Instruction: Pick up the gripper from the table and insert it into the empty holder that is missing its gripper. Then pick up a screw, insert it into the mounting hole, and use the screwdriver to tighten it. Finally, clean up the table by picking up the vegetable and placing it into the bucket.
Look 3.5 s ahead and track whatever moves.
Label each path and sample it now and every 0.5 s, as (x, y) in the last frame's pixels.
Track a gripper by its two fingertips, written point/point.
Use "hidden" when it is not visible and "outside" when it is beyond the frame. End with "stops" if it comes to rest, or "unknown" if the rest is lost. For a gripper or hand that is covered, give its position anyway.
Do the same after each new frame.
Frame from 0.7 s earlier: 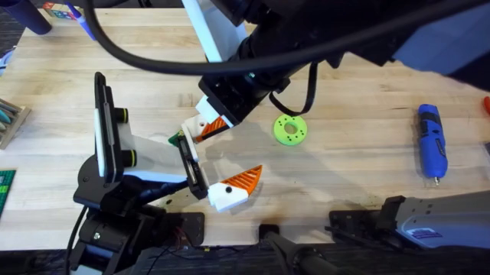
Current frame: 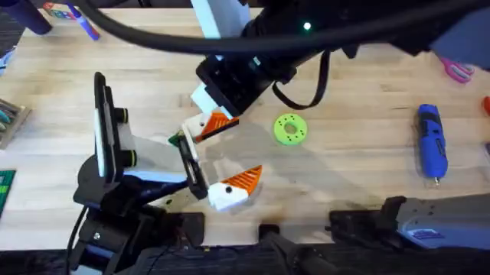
right gripper: (224, 93)/(256, 55) (223, 95)/(255, 57) (222, 99)/(252, 60) (217, 108)/(243, 67) (217, 109)/(243, 68) (214, 113)/(239, 71) (211, 116)/(236, 74) (208, 119)/(233, 76)

